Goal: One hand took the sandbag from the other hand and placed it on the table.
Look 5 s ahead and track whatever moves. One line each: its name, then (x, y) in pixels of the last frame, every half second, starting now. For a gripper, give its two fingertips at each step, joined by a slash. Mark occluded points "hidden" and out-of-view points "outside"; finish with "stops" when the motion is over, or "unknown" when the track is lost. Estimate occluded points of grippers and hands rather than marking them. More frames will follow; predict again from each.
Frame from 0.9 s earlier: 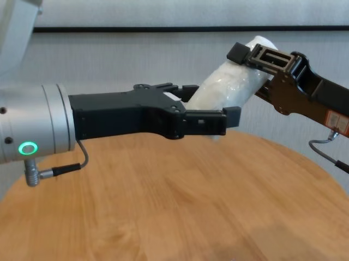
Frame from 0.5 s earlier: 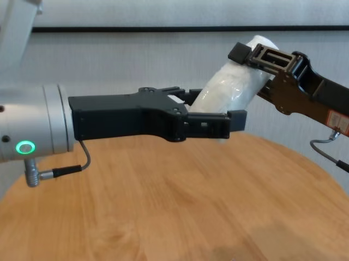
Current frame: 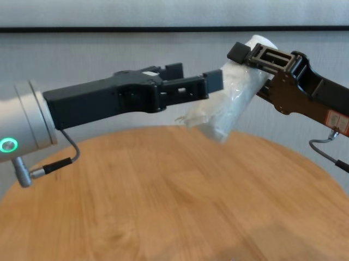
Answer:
white plastic-wrapped sandbag: (229, 90) (229, 90) (229, 91) (230, 91) (233, 95) (236, 98) (263, 120) (294, 150) (310, 179) (320, 197) (321, 200)
robot's left gripper: (185, 65)/(222, 72) (152, 63)/(191, 65) (123, 74)/(165, 76) (110, 80)/(153, 82) stops
robot's right gripper: (231, 46)/(232, 62) (231, 46)/(232, 62) (231, 46)/(232, 62) (231, 46)/(232, 62) (231, 49)/(232, 65) (235, 59)/(239, 74) (254, 85)/(259, 97) (277, 117)/(284, 126) (292, 148)/(301, 154) (296, 169)/(307, 175) (294, 171)/(306, 177)

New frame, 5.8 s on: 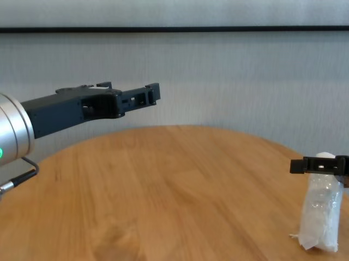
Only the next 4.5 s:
white plastic-wrapped sandbag: (322, 204) (319, 203) (310, 205) (305, 207) stops
robot's left gripper: (109, 81)/(153, 82) (109, 81)/(153, 82) (109, 81)/(153, 82) (109, 81)/(153, 82) (109, 81)/(153, 82) (105, 82)/(149, 83) (85, 89)/(131, 89) (67, 96)/(115, 97) (61, 97)/(110, 97) (61, 97)/(109, 97)
robot's right gripper: (289, 166)/(311, 178) (278, 152)/(303, 163) (251, 129)/(276, 136) (233, 132)/(258, 137) (227, 133)/(252, 136) (213, 126)/(241, 119) (188, 114)/(218, 99) (162, 106)/(195, 91) (144, 97)/(179, 82) (140, 98)/(176, 83)

